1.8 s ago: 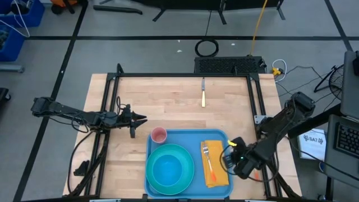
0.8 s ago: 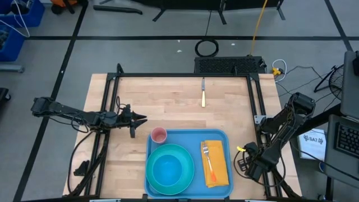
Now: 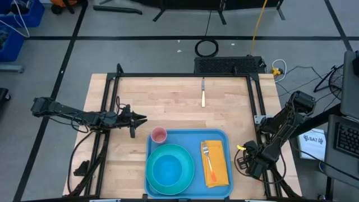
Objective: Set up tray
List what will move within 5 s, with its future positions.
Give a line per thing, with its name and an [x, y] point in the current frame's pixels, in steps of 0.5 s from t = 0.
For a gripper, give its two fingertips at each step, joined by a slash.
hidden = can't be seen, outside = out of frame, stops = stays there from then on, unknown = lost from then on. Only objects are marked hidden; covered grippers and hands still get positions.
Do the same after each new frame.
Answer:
spoon with orange handle: [254, 162] [236, 162] [220, 161] [216, 161] stops
robot's right gripper: [249, 160]/[250, 160] [233, 155]/[233, 155] [214, 158]/[214, 158] [213, 158]/[213, 158] [213, 158]/[213, 158] [212, 157]/[213, 157] [212, 157]/[213, 156] [211, 154]/[213, 153] [204, 137]/[206, 135] [199, 101]/[202, 99] [216, 91]/[216, 91]

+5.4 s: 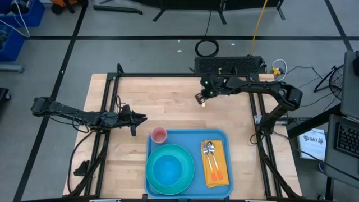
knife with cream handle: [203, 93] [203, 93] [203, 93] [203, 93] [202, 93] [197, 95] [194, 110] [208, 135] [219, 155] [217, 159] [219, 157]
robot's right gripper: [201, 92]/[201, 92] [184, 88]/[184, 88] [199, 92]/[202, 90] [200, 99]/[207, 96] [201, 99]/[206, 98] [201, 98]/[202, 98] [190, 108]/[191, 107] [219, 143]/[220, 142] [223, 166]/[225, 166] [218, 167]/[220, 166] [221, 165]/[223, 164]

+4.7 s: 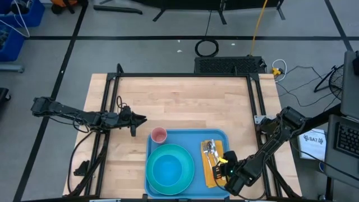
robot's left gripper: [147, 117]/[147, 120] [147, 117]/[147, 120] [147, 117]/[147, 120] [147, 117]/[147, 120] [148, 119]/[148, 121] [148, 125]/[147, 128] [146, 123]/[146, 127] [147, 120]/[147, 123] [147, 121]/[147, 125] [144, 118]/[143, 121] [143, 115]/[143, 118]
robot's right gripper: [220, 167]/[221, 167] [221, 165]/[223, 164] [219, 166]/[222, 165] [219, 160]/[226, 157] [227, 132]/[231, 127] [233, 115]/[238, 107] [235, 114]/[238, 107] [229, 117]/[230, 108] [227, 107]/[229, 99] stops

